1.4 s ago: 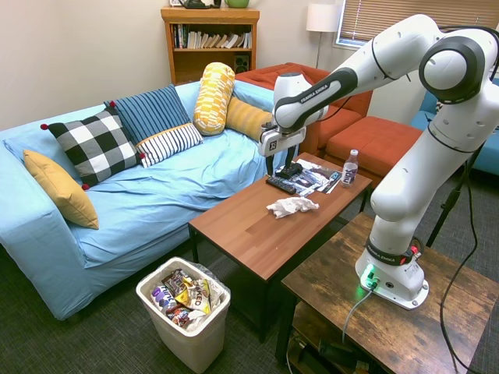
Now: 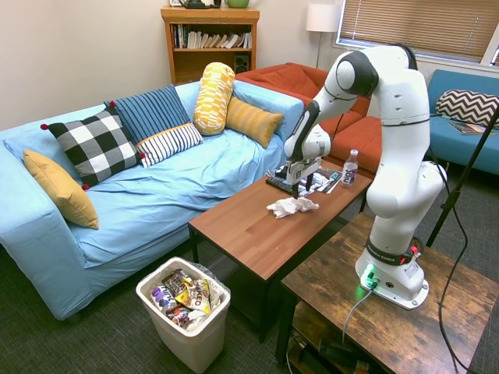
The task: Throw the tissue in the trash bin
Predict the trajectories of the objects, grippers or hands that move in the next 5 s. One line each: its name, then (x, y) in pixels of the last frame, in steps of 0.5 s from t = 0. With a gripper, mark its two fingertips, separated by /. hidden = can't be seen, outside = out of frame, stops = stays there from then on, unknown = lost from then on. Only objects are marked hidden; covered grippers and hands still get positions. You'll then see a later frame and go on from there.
crumpled white tissue: (292, 206) (291, 207) (290, 207) (289, 207) (283, 205) (267, 207) (224, 228) (191, 263) (186, 279) (189, 286) (191, 289)
robot gripper: (296, 199)/(307, 191) (295, 205)/(306, 196) (295, 210)/(304, 201) (297, 210)/(301, 205) (293, 206)/(295, 203) (279, 204)/(281, 201) (237, 224)/(239, 223) (202, 259)/(204, 256) (195, 278)/(197, 275) (187, 283)/(195, 276) (181, 284)/(193, 274)

